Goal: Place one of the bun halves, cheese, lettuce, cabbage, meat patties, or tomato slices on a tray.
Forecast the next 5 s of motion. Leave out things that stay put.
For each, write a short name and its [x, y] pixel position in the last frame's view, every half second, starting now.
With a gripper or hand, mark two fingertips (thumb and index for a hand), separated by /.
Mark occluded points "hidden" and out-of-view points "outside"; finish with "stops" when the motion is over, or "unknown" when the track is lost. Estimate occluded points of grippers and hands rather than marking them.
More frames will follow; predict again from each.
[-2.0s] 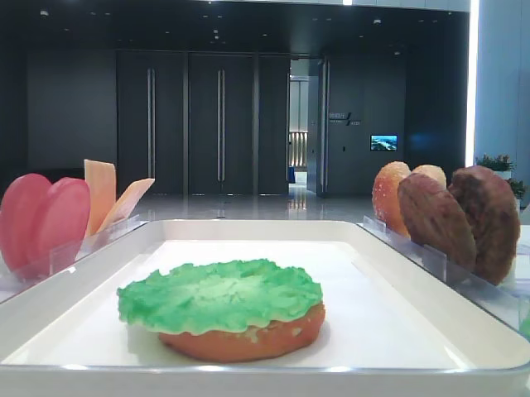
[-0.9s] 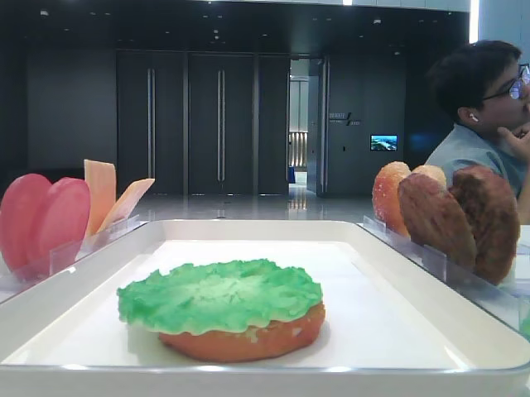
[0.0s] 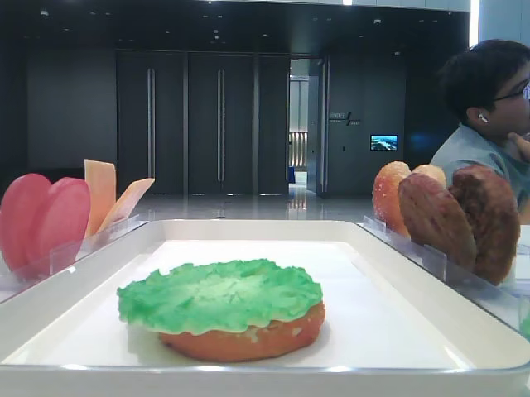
black robot gripper: outside outside outside outside outside [6, 30]/[29, 22] [35, 36]/[100, 25] [51, 66]/[117, 60] [32, 97]/[97, 94] [37, 130]/[102, 129] [38, 151]/[102, 151]

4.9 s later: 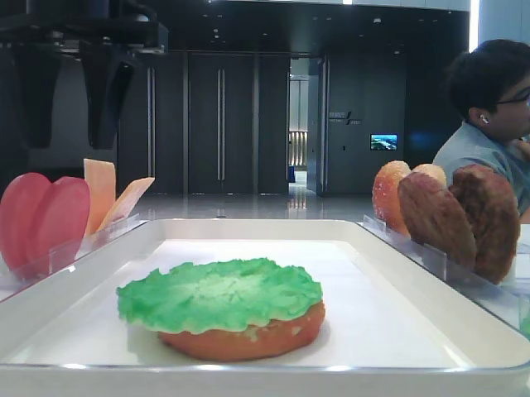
red tomato slice: [60, 227] [60, 227] [60, 227] [60, 227] [59, 227] [59, 227] [57, 226] [55, 221] [66, 187] [90, 152] [157, 122]
black robot gripper: [37, 147]/[101, 148] [41, 161]/[103, 162] [43, 177]/[105, 179] [44, 195]/[102, 200] [46, 196]/[97, 200] [49, 197]/[84, 199] [51, 196]/[71, 196] [51, 190]/[65, 191] [62, 155]/[74, 156] [82, 119]/[97, 118] [140, 90]/[156, 86]

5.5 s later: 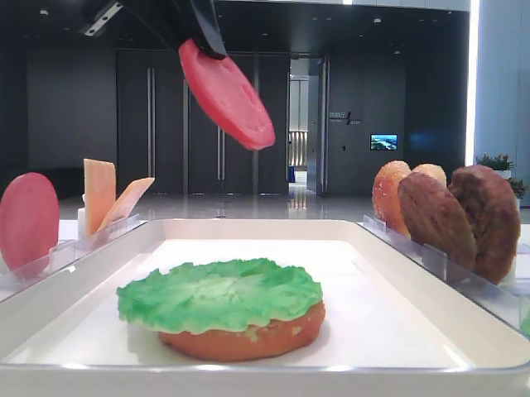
red tomato slice: [227, 94] [235, 86] [204, 166] [220, 186] [238, 222] [239, 239] [239, 241] [231, 251] [223, 264] [217, 279] [215, 286]
black robot gripper: [200, 63]/[218, 57] [201, 52]/[221, 44] [165, 126]/[185, 117] [179, 152]/[197, 142] [197, 190]/[214, 180] [198, 208]/[215, 199] [197, 212]/[214, 204] [181, 229]/[231, 189] [159, 248]/[234, 187] [130, 239]/[215, 182] [80, 184]/[164, 145]
human hand: outside outside outside [470, 113]/[476, 88] [453, 110]/[462, 76] [464, 120]/[473, 85] [484, 135]/[485, 106] [495, 147]/[495, 118] outside outside outside

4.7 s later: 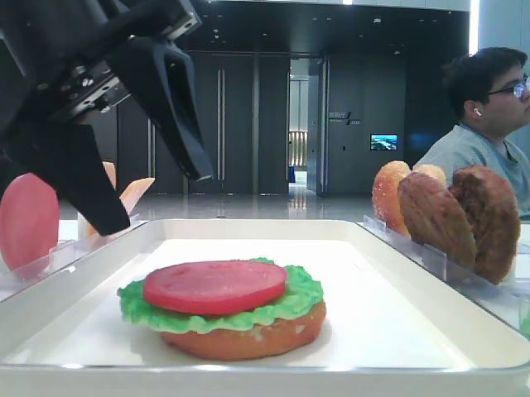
black robot gripper: [116, 228]/[203, 176] [52, 149]/[134, 121] [28, 112]/[105, 99] [8, 111]/[64, 104] [0, 109]/[17, 103] outside outside outside outside outside outside

